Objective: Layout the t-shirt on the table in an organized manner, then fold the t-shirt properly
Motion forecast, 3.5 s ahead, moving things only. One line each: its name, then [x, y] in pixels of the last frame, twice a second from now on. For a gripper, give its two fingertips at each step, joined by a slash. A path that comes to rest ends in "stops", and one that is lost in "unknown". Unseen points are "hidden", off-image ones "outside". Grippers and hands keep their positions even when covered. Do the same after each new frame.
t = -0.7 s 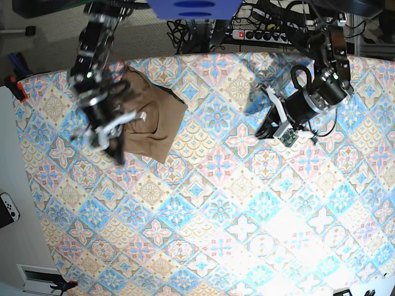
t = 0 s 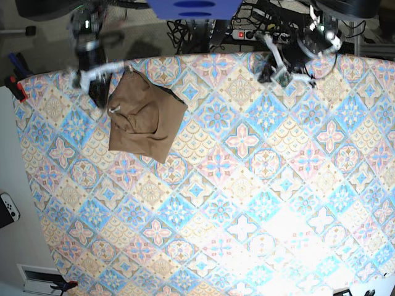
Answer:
robot's left gripper: [257, 84]/[257, 83] [245, 50]/[245, 49] [237, 32]/[237, 32] [239, 28]/[239, 28] [246, 29]/[246, 28] [243, 24]/[242, 24] [255, 25]/[255, 25] [257, 27]/[257, 27]
robot's right gripper: [100, 105]/[100, 105] [81, 66]/[81, 66] [90, 21]/[90, 21] [110, 16]/[110, 16] [123, 5]/[123, 5] [125, 19]/[125, 19] [100, 11]/[100, 11] [125, 4]/[125, 4]

